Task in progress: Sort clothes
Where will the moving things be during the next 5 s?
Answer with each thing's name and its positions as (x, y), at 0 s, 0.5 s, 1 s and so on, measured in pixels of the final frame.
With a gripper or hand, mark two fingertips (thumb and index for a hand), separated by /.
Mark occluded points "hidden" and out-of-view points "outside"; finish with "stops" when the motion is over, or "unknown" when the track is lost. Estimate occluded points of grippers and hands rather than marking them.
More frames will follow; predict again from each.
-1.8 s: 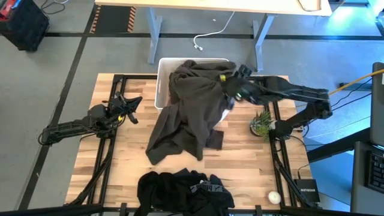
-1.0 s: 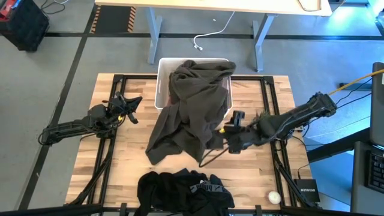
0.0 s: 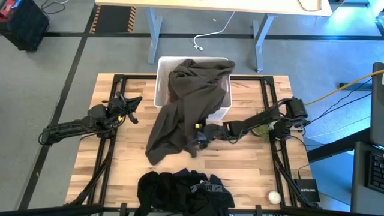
dark grey sweater: (187, 107) (183, 104) (179, 101) (179, 101) (179, 101) (179, 100) (178, 95) (178, 94) (178, 97) stops
robot's left gripper: (142, 98)/(142, 98) (142, 98)/(142, 98) (142, 98)/(142, 98) (143, 100)/(143, 100) (147, 105)/(147, 105) (151, 112)/(151, 112) (152, 116)/(152, 116) (150, 110)/(150, 110) stops
robot's right gripper: (190, 132)/(190, 122) (173, 89)/(180, 79) (192, 84)/(197, 74) (196, 135)/(196, 124) (191, 128)/(189, 120) (175, 123)/(175, 114) (158, 102)/(162, 91) (174, 79)/(179, 68) (170, 119)/(169, 107) (162, 110)/(161, 99) (162, 110)/(161, 100)

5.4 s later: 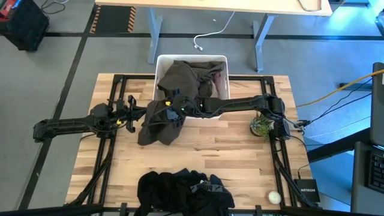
dark grey sweater: (178, 98) (178, 98) (181, 92) (191, 78) (198, 72) (199, 76) (200, 76) stops
black long-sleeved top: (170, 192) (170, 192) (170, 192) (170, 192) (170, 192) (170, 192) (170, 192) (170, 192) (170, 192) (170, 191) (170, 184)
black underwear with grey waistband: (212, 196) (212, 196) (212, 196) (212, 196) (212, 196) (212, 196) (212, 196) (212, 196) (212, 196) (212, 192) (210, 178)
navy blue shorts: (197, 186) (197, 186) (197, 186) (197, 186) (197, 186) (197, 186) (197, 186) (197, 186) (197, 186) (197, 185) (196, 177)
robot's right gripper: (163, 109)/(162, 102) (164, 102)/(164, 101) (168, 88)/(169, 87) (195, 53)/(196, 53) (203, 52)/(203, 51) (187, 68)/(189, 65) (198, 65)/(204, 54) (208, 120)/(209, 107) (209, 191)/(204, 178) (206, 192)/(203, 180) (208, 145)/(208, 134)

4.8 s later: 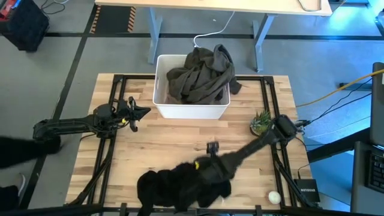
black long-sleeved top: (169, 188) (171, 176) (172, 171) (172, 168) (176, 157) (185, 127) (196, 84) (194, 97) stops
black underwear with grey waistband: (211, 187) (209, 165) (208, 155) (207, 149) (209, 143) (212, 139) stops
navy blue shorts: (197, 182) (196, 168) (195, 162) (195, 158) (195, 155) stops
robot's right gripper: (208, 163)/(208, 152) (212, 144)/(213, 132) (205, 167)/(204, 155) (198, 152)/(198, 146) (198, 142)/(199, 139) (193, 92)/(194, 90) (209, 25)/(210, 24) (187, 70)/(189, 67) (196, 68)/(202, 57) (211, 106)/(214, 96) (207, 127)/(209, 117)

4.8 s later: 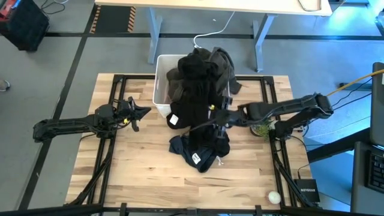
black long-sleeved top: (194, 98) (194, 98) (193, 97) (188, 93) (191, 84) (190, 86) (187, 85) (184, 83) stops
robot's right gripper: (210, 119)/(212, 110) (206, 126)/(209, 117) (193, 126)/(196, 117) (180, 103)/(186, 93) (190, 57)/(198, 48) (203, 63)/(210, 54) (212, 85)/(217, 76) (187, 106)/(190, 96) (199, 79)/(204, 72) (199, 86)/(204, 76) (210, 150)/(209, 139)

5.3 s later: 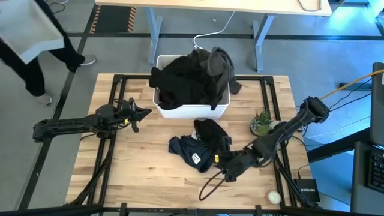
black underwear with grey waistband: (212, 137) (212, 137) (211, 134) (206, 129) (201, 124) (198, 103) (198, 42) (199, 64) (200, 66) stops
navy blue shorts: (194, 152) (194, 152) (194, 152) (194, 149) (194, 146) (193, 128) (186, 71) (185, 75) stops
hand on the right: outside outside outside outside outside outside outside outside (53, 46)/(55, 53) (105, 39)/(101, 45) (164, 33)/(159, 39)
robot's right gripper: (213, 166)/(212, 155) (214, 157)/(215, 144) (215, 147)/(217, 136) (217, 140)/(218, 135) (212, 141)/(212, 141) (198, 110)/(198, 110) (209, 39)/(210, 38) (198, 72)/(199, 70) (200, 74)/(206, 63) (219, 101)/(221, 90) (232, 115)/(233, 111)

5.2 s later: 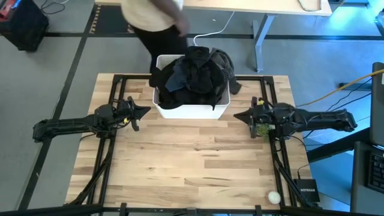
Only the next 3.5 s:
hand on the left: outside outside outside (164, 7)/(160, 10) (150, 19)/(145, 22) (156, 29)/(158, 34) (176, 37)/(181, 43) (177, 34)/(182, 40)
robot's left gripper: (151, 108)/(151, 108) (151, 113)/(151, 113) (152, 115)/(152, 115) (150, 117)/(150, 117) (148, 116)/(148, 116) stops

